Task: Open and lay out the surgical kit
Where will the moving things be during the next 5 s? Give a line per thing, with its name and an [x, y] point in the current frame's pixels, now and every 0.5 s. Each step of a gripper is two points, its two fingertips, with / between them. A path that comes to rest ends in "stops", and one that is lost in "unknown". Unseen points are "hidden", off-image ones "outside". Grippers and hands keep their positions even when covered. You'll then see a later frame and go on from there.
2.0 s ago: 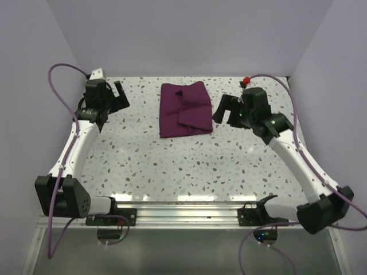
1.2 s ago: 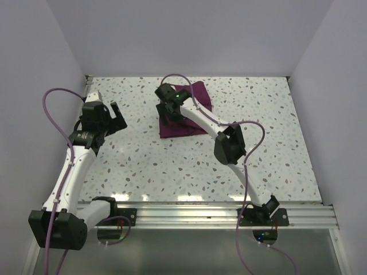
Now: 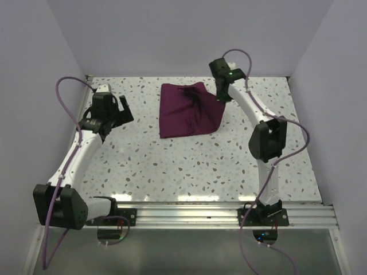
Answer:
purple cloth wrap: [190, 110] [203, 111] [203, 111] [203, 110] [201, 111] [194, 113] [189, 115] [189, 115] [189, 115] [189, 115] [185, 114]
robot's left gripper: [111, 122]/[130, 116] [161, 113]/[178, 114] [176, 122]/[192, 125] [186, 123]/[187, 123] [176, 114]/[176, 114] [121, 136]/[130, 130] [116, 132]/[131, 123] [158, 114]/[173, 115] [163, 114]/[174, 116] [162, 114]/[166, 115] [146, 97]/[147, 97]
robot's right gripper: [226, 101]/[226, 101] [246, 122]/[262, 124] [246, 115]/[262, 120] [246, 107]/[262, 112] [239, 97]/[253, 102] [225, 91]/[237, 97] [220, 86]/[231, 94] [220, 97]/[231, 104] [222, 100]/[234, 107] [223, 105]/[235, 112] [222, 110]/[233, 116]

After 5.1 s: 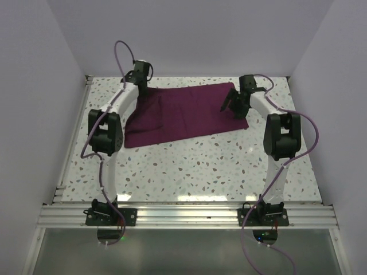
purple cloth wrap: [185, 114] [183, 115] [183, 114] [183, 114] [183, 113] [183, 113] [183, 113] [215, 153] [217, 155] stops
steel instrument tray: hidden hidden hidden hidden hidden hidden [181, 114] [191, 125] stops
robot's left gripper: [138, 94]/[139, 94] [110, 96]/[123, 94] [152, 117]/[163, 118] [156, 122]/[163, 123] [158, 119]/[159, 119] [159, 112]/[159, 112] [183, 137]/[183, 137] [157, 213]/[176, 223] [154, 165]/[176, 168] [188, 111]/[204, 117] [195, 108]/[208, 115]
robot's right gripper: [221, 111]/[233, 117] [218, 119]/[229, 126] [217, 125]/[229, 132] [219, 127]/[232, 134] [221, 132]/[233, 139] [225, 127]/[238, 134] [250, 108]/[266, 121] [255, 140]/[270, 153] [250, 139]/[266, 152] [241, 126]/[259, 137] [243, 121]/[262, 131]

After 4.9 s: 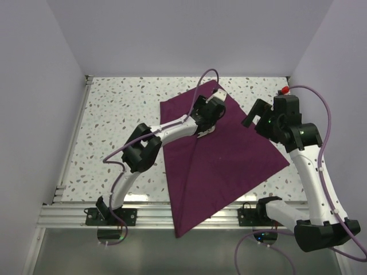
purple cloth wrap: [217, 155] [217, 155] [217, 155] [216, 154] [214, 150] [196, 151] [179, 147] [173, 145] stops
steel instrument tray: [192, 126] [192, 126] [192, 126] [192, 126] [192, 126] [183, 126] [175, 121] [172, 119] stops
steel tweezers: hidden hidden [205, 121] [205, 121] [205, 121] [197, 121] [191, 119] stops
robot's left gripper: [196, 108]/[209, 115] [192, 116]/[203, 122] [193, 117]/[197, 119] [192, 119]/[192, 119] [147, 98]/[147, 98] [111, 127]/[111, 127] [112, 102]/[112, 102] [118, 91]/[134, 87] [166, 80]/[180, 82] [166, 95]/[177, 97] [163, 100]/[172, 102]
robot's right gripper: [243, 122]/[262, 132] [239, 123]/[258, 132] [236, 122]/[256, 131] [236, 121]/[255, 129] [232, 115]/[250, 124] [226, 106]/[243, 115] [223, 109]/[240, 118] [220, 110]/[236, 118] [221, 117]/[237, 125] [225, 114]/[243, 123] [227, 117]/[244, 125]

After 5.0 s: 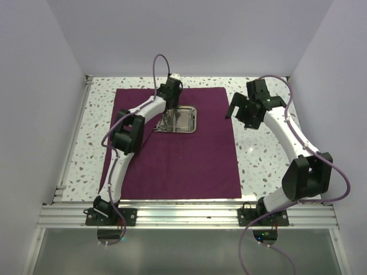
robot's left gripper: [163, 100]/[172, 102] [164, 98]/[164, 98] [122, 80]/[135, 80] [113, 81]/[130, 80] [121, 112]/[133, 105] [126, 109]/[134, 103] [128, 104]/[133, 101] [124, 95]/[124, 95] [120, 89]/[120, 89] [100, 81]/[114, 72] [105, 78]/[121, 72]
robot's right gripper: [227, 118]/[244, 126] [227, 123]/[245, 130] [225, 123]/[243, 130] [222, 122]/[238, 130] [222, 122]/[239, 130] [223, 123]/[240, 131] [224, 124]/[240, 132] [223, 126]/[240, 133] [223, 127]/[239, 134] [220, 124]/[236, 132] [184, 102]/[200, 107]

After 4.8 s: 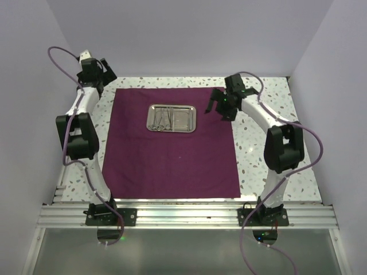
steel instrument tray: [171, 118] [171, 118] [171, 118] [172, 118] [181, 114] [199, 105] [205, 102] stops
steel tweezers: [189, 119] [189, 119] [189, 119] [190, 118] [199, 115] [216, 107] [222, 105] stops
robot's left gripper: [98, 84]/[113, 75] [127, 104]/[140, 101] [126, 128]/[135, 126] [126, 133]/[130, 132] [125, 134]/[127, 133] [125, 134]/[127, 133] [118, 136]/[131, 133] [115, 124]/[132, 118] [119, 135]/[136, 129] stops
robot's right gripper: [205, 113]/[220, 119] [188, 108]/[203, 112] [196, 117]/[202, 118] [197, 118]/[197, 118] [202, 115]/[202, 115] [229, 104]/[229, 104] [221, 101]/[237, 104] [223, 93]/[227, 94] [218, 107]/[223, 108] [220, 110]/[225, 110] [220, 110]/[222, 110]

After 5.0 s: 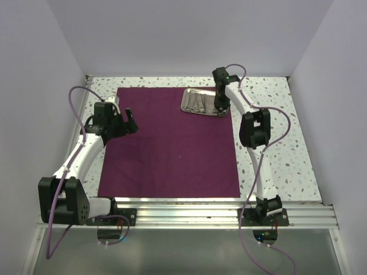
steel tweezers: [222, 105] [221, 109] [220, 117] [219, 125] [223, 151] [223, 162] stops
robot's right gripper: [220, 110]/[222, 110] [221, 109]/[221, 109] [219, 103]/[219, 103] [219, 115]/[219, 115] [228, 167]/[228, 167] [216, 166]/[230, 167] [208, 105]/[222, 107] [215, 100]/[226, 103] [214, 98]/[223, 100] [214, 92]/[223, 95] [219, 90]/[227, 92]

